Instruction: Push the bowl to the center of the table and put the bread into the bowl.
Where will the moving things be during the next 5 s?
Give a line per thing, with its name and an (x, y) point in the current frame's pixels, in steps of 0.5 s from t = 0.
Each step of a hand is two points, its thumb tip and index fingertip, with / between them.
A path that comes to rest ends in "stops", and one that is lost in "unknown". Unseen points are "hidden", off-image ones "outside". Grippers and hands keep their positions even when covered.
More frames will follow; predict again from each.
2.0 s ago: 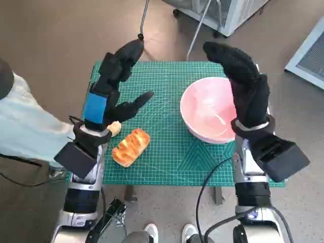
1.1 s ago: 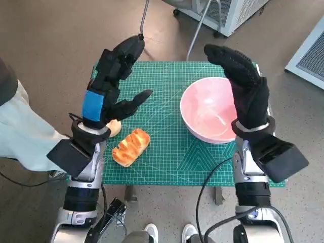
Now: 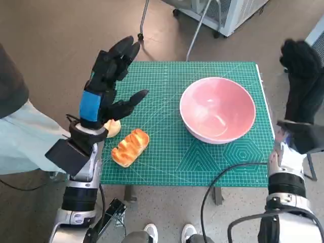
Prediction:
pink bowl: (218, 110) (218, 110) (214, 111) (204, 111) (192, 112) (186, 112) stops
left: (147, 91)/(132, 37) (146, 92)/(130, 38) (144, 93)/(127, 41) (140, 95)/(124, 43) (137, 98)/(121, 47) (131, 103)/(114, 54) (133, 121)/(120, 72) (135, 138)/(126, 90) (137, 155)/(132, 108) (141, 158)/(135, 115) (143, 154)/(137, 121)
right: (323, 71)/(289, 41) (319, 75)/(294, 64) (297, 85)/(274, 78) (276, 85)/(254, 81) (265, 77)/(241, 72) (258, 71)/(234, 66) (261, 72)/(225, 54) (263, 72)/(217, 42) (265, 73)/(209, 30) (264, 75)/(207, 33) (264, 76)/(207, 34)

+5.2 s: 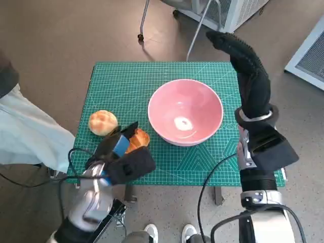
oblong bread loaf: (131, 147) (127, 143) (120, 131) (119, 114) (145, 87) (177, 95) (176, 116) (193, 110) (186, 115) (185, 117) (191, 114)
left: (144, 150)/(138, 123) (142, 145)/(137, 120) (134, 138)/(130, 109) (133, 127)/(131, 92) (156, 104)/(162, 64) (180, 112)/(198, 79) (178, 126)/(198, 103) (175, 126)/(201, 88) (137, 112)/(161, 70) (102, 110)/(123, 66) (80, 123)/(98, 85)
right: (265, 77)/(207, 34) (264, 77)/(205, 36) (263, 77)/(205, 38) (262, 78)/(204, 40) (262, 78)/(204, 41) (263, 79)/(206, 41) (265, 80)/(209, 42) (268, 82)/(213, 42) stops

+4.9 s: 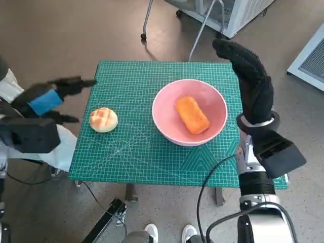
round bread bun: (101, 121) (101, 121) (101, 121) (100, 121) (98, 121) (111, 86) (146, 75) (174, 103) (174, 117) (175, 128) (175, 128)
left: (79, 120)/(96, 82) (86, 131)/(104, 96) (98, 134)/(113, 105) (105, 133)/(116, 110) (103, 131)/(111, 113) (111, 101)/(126, 77) (145, 89)/(164, 64) (171, 115)/(193, 92) (169, 118)/(194, 85) (166, 116)/(188, 71) (164, 95)/(159, 29)
right: (268, 78)/(214, 43) (270, 78)/(214, 41) (273, 81)/(216, 42) (274, 82)/(217, 44) (275, 84)/(217, 46) (273, 83)/(216, 45) (271, 83)/(214, 46) (269, 84)/(211, 48) (269, 84)/(212, 47) (270, 82)/(212, 45) (270, 75)/(211, 38)

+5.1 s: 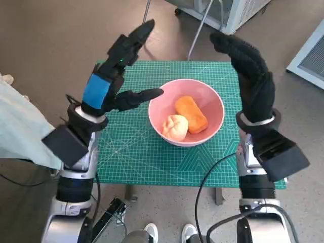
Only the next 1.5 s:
left: (163, 91)/(153, 21) (157, 90)/(143, 18) (156, 89)/(141, 18) (154, 89)/(139, 17)
right: (270, 73)/(211, 36) (267, 68)/(207, 31) (266, 67)/(204, 30) (265, 66)/(203, 29)

